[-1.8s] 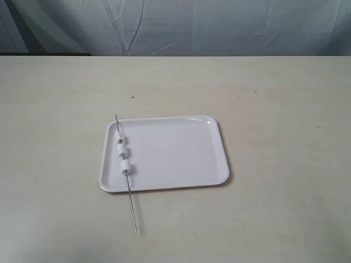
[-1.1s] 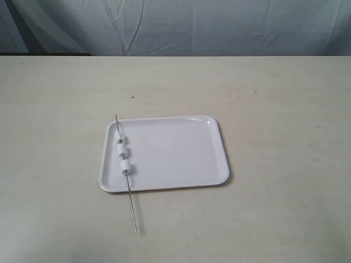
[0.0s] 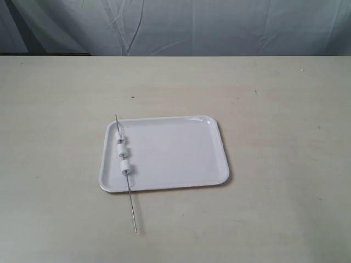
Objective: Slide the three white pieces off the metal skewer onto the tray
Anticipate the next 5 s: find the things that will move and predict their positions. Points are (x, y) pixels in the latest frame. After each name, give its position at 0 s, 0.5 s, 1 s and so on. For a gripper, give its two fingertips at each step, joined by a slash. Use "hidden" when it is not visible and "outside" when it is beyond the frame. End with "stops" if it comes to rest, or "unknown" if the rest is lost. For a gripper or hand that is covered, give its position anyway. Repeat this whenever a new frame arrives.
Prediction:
white cylindrical piece: (120, 138) (120, 138) (120, 138) (120, 138) (120, 138) (120, 138) (120, 138) hidden hidden hidden (112, 139)
white cylindrical piece: (123, 151) (123, 151) (123, 151) (123, 151) (123, 151) (123, 151) (123, 151) (123, 151) (123, 151) (123, 151) (116, 152)
robot's left gripper: outside outside outside (83, 100)/(83, 100) (87, 171)/(102, 168) (85, 163)/(103, 156) (92, 162)/(110, 155) (94, 163)/(111, 156) (94, 163)/(111, 156) (94, 163)/(111, 156) (84, 161)/(103, 154)
robot's right gripper: outside outside outside (251, 109)/(251, 109) (142, 188)/(164, 184) (114, 203)/(137, 199) (117, 220)/(139, 215) (115, 216)/(137, 211) (115, 213)/(137, 209) (114, 218)/(136, 214) (125, 218)/(128, 218)

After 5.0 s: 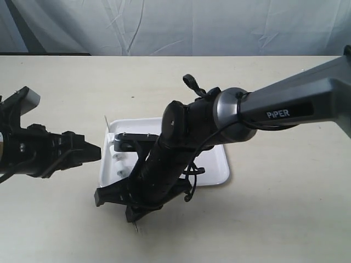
metal skewer: (121, 174) (155, 159) (165, 153) (154, 169) (152, 169) (153, 170) (161, 175) (169, 179) (178, 183) (178, 169) (169, 161)
white cylindrical piece: (112, 139) (137, 122) (144, 107) (129, 119) (129, 120) (128, 119) (130, 119) (136, 139) (143, 158) (150, 166) (153, 165)
white cylindrical piece: (116, 152) (144, 135) (151, 124) (138, 137) (137, 137) (137, 138) (144, 141) (153, 145) (162, 150) (168, 137) (162, 129)
white cylindrical piece: (121, 169) (152, 153) (162, 145) (149, 160) (148, 160) (149, 161) (157, 165) (165, 169) (173, 173) (175, 159) (167, 151)
robot's left gripper: (84, 161)/(103, 154) (105, 144)/(118, 129) (122, 122)/(127, 101) (128, 120)/(132, 99) (130, 126)/(135, 107) (132, 121)/(134, 113) (128, 110)/(130, 102) (119, 107)/(121, 99) (122, 145)/(128, 138) (141, 138)/(146, 130) (146, 131)/(150, 121)
robot's right gripper: (125, 218)/(128, 218) (168, 207)/(169, 206) (182, 209)/(183, 209) (173, 227)/(174, 226) (171, 228)/(172, 227) (171, 228)/(172, 227) (195, 247)/(196, 247) outside (205, 241)/(206, 241) (184, 219)/(185, 219) (175, 216)/(176, 216)

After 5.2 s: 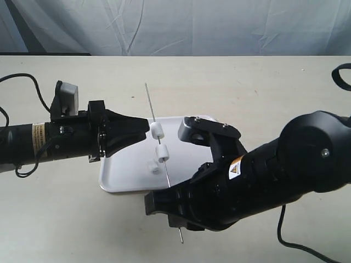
metal skewer: (164, 163) (152, 169) (157, 172) (159, 185) (170, 197) (174, 174) (171, 161) (167, 151) (160, 143) (158, 148) (152, 149)
white cylindrical piece: (157, 130) (144, 136) (145, 131) (121, 116) (101, 114) (122, 152) (127, 162) stops
white cylindrical piece: (162, 153) (150, 158) (154, 162) (155, 177) (166, 188) (171, 165) (169, 152) (165, 143) (159, 136) (157, 141) (152, 143)
robot's left gripper: (147, 133)/(150, 124) (147, 134)/(151, 125) (148, 130)/(150, 126) (124, 108)/(125, 103) (94, 97)/(94, 92) (114, 133)/(120, 128) (130, 124)/(133, 118) (157, 135)/(160, 128) (157, 135)/(161, 128) (158, 138)/(161, 132) (157, 146)/(163, 135)
robot's right gripper: (169, 219)/(170, 219) (160, 226)/(162, 226) (165, 234)/(166, 234) (181, 255)/(182, 255) outside (182, 228)/(183, 228) (176, 197)/(177, 197) (173, 208)/(174, 208) (161, 204)/(162, 204) (156, 208)/(157, 208) (155, 213)/(156, 213)

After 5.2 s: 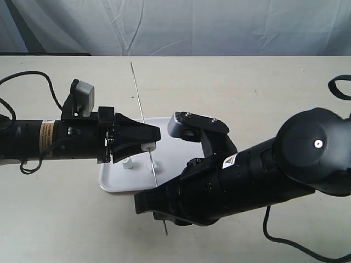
metal skewer: (149, 148) (149, 144) (150, 145) (146, 189) (158, 192) (174, 165) (172, 170) (174, 171) stops
white cylindrical piece: (148, 144) (148, 140) (147, 132) (111, 112) (86, 106) hidden (123, 154) stops
robot's left gripper: (157, 144)/(163, 134) (158, 141)/(161, 133) (157, 131)/(159, 123) (118, 109)/(119, 101) (98, 107)/(99, 99) (115, 114)/(122, 114) (122, 129)/(133, 132) (127, 109)/(142, 114) (87, 70)/(108, 76) (47, 29)/(60, 35) outside
robot's right gripper: (155, 211)/(156, 211) (155, 203)/(156, 203) (158, 209)/(159, 209) (170, 258)/(171, 258) (178, 254)/(179, 254) (187, 216)/(188, 216) (183, 219)/(184, 219) (189, 221)/(189, 221) (181, 217)/(192, 214) (174, 178)/(189, 175) (298, 177)/(309, 165)

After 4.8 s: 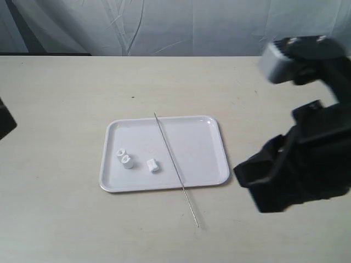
robot's left gripper: (20, 106)/(26, 114) outside outside outside outside outside outside outside outside stops
robot's right gripper: (238, 174)/(253, 165) (298, 170)/(308, 159) (280, 209)/(288, 204) (313, 166)/(323, 161) outside outside outside outside outside outside outside

